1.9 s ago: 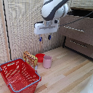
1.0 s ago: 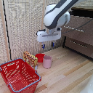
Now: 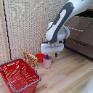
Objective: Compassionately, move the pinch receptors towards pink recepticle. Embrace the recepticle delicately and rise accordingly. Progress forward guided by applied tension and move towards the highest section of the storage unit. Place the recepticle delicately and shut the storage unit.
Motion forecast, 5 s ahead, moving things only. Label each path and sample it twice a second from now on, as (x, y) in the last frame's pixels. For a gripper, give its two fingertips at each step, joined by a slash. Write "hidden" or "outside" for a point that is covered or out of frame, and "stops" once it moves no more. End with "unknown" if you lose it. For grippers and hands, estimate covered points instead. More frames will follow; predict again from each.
pink cup: (47, 62) (47, 62) (47, 61) (47, 60) (49, 52) (50, 43) (50, 33) (50, 21) (52, 10) (57, 3) (65, 1)
gripper: (56, 56)/(48, 57) (56, 61)/(48, 62) (54, 61)/(50, 61) (52, 59)/(51, 59) (53, 51)/(53, 51) (55, 42)/(55, 42) (55, 33)/(55, 33) (55, 21)/(55, 21) (57, 11)/(56, 11) (62, 2)/(62, 2) outside

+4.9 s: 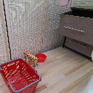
pink cup: (64, 0) (71, 3) (76, 6) hidden hidden hidden hidden hidden hidden hidden hidden
gripper: outside outside (83, 6)/(82, 6) (83, 9)/(78, 10) (83, 5)/(73, 7) outside/(74, 1) outside outside outside/(79, 5) (92, 1)/(80, 9) (88, 4)/(77, 13)

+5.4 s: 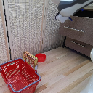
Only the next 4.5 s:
brown drawer with silver handle: (77, 27) (77, 27) (77, 27) (77, 27) (77, 27) (79, 26) (81, 24) (82, 23) (83, 23) (83, 23)
gripper: (82, 10)/(72, 19) (78, 15)/(71, 24) (76, 20)/(71, 29) (72, 24)/(69, 33) (71, 27)/(70, 33) (73, 26)/(73, 28) (76, 23)/(76, 25) (82, 22)/(81, 24) (84, 22)/(84, 23) (82, 22)/(81, 25)

